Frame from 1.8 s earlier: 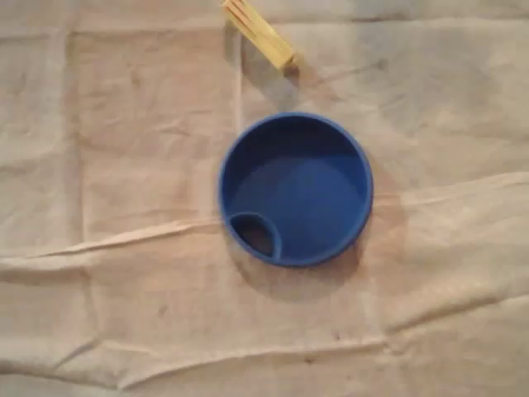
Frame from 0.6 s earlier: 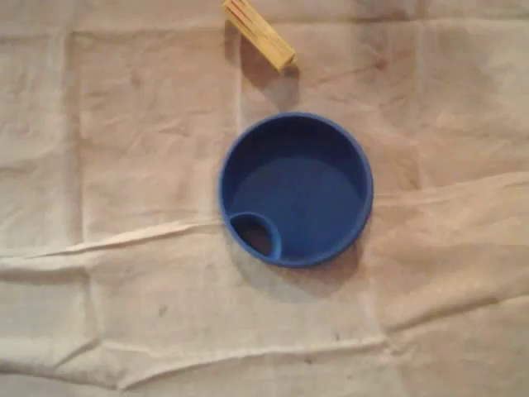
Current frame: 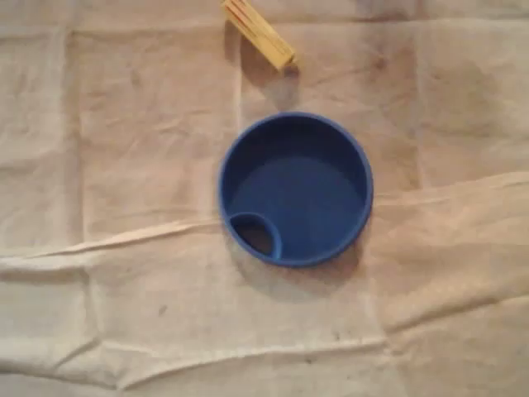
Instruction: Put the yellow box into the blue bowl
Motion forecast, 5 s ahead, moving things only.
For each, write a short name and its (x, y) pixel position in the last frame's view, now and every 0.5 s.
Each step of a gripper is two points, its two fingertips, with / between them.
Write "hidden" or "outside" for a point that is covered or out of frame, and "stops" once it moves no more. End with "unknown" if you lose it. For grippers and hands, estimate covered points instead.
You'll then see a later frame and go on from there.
black robot gripper: outside outside outside outside (223, 16)/(255, 4) (203, 45)/(257, 10) (219, 55)/(263, 19) (232, 63)/(267, 27) (240, 67)/(273, 32) (253, 75)/(283, 38) (251, 85)/(280, 44)

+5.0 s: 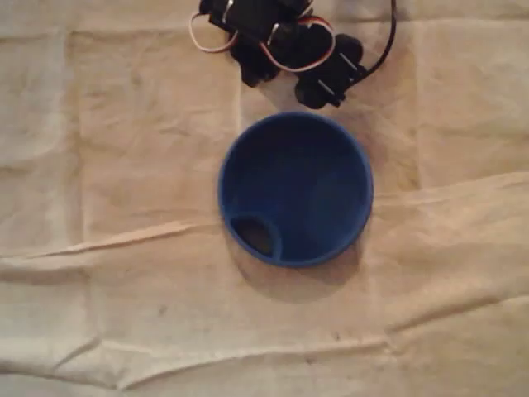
yellow box: hidden hidden hidden hidden hidden hidden (277, 30) (284, 88) (294, 137) (305, 166) (291, 171)
black robot gripper: (251, 85)/(280, 44) (253, 85)/(279, 45) (254, 84)/(279, 46) (258, 69)/(278, 45) (260, 57)/(276, 41) (264, 46)/(279, 28) (288, 50)/(300, 27) (300, 109)/(309, 83) (313, 159)/(320, 131) (326, 188)/(333, 159) (310, 193)/(318, 165)

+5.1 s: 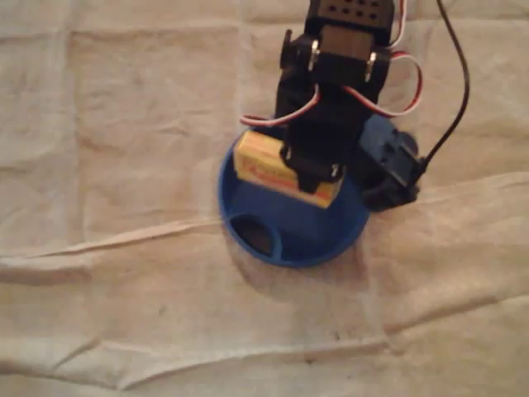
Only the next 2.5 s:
yellow box: (288, 168) (297, 178) stops
black robot gripper: (308, 191)/(316, 163) (298, 212)/(314, 164) (290, 210)/(308, 160) (312, 146)/(324, 108) outside outside

